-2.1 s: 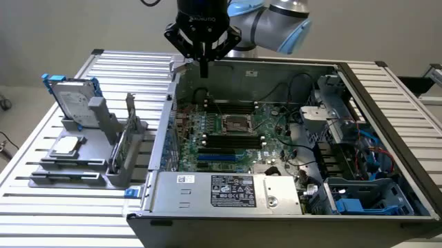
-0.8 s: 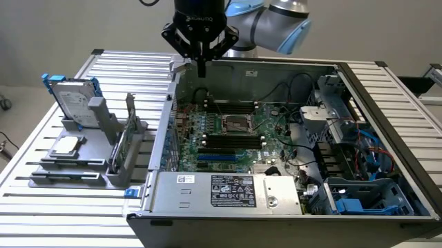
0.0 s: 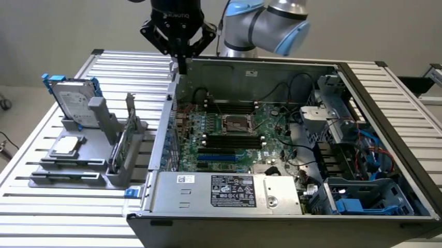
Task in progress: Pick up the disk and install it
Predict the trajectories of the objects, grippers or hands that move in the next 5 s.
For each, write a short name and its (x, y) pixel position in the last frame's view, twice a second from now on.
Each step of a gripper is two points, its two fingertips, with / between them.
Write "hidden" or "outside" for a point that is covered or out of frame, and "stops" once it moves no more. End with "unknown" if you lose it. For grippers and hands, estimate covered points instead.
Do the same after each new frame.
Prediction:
gripper: (186, 74)/(186, 74) (175, 73)/(175, 73) (164, 71)/(164, 71) (152, 70)/(152, 70) (141, 69)/(141, 69) (129, 68)/(129, 68) (118, 66)/(118, 66) (107, 65)/(107, 65) (97, 63)/(97, 63) (88, 62)/(87, 62) (78, 61)/(78, 61)

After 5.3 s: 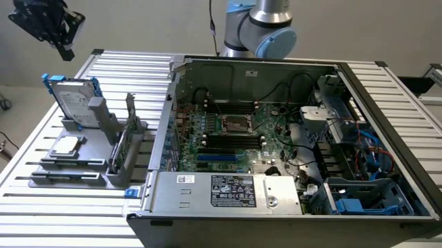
gripper: (72, 61)/(72, 61) (62, 59)/(62, 59) (57, 58)/(57, 58) stops

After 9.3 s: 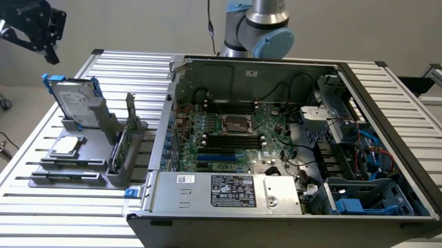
gripper: (55, 64)/(55, 64) (55, 65)/(55, 65) (55, 65)/(55, 65) (56, 66)/(55, 66) (56, 67)/(56, 67) (56, 67)/(56, 68) (55, 68)/(55, 68) (56, 66)/(54, 70) (59, 65)/(52, 74) (60, 67)/(52, 79) (62, 71)/(54, 82)

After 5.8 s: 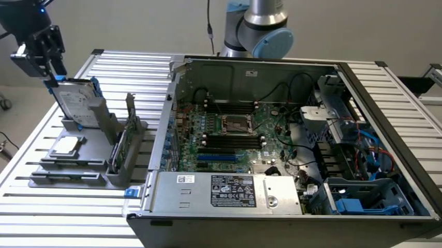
gripper: (63, 76)/(55, 88) (64, 79)/(56, 91) (65, 82)/(58, 94) stops

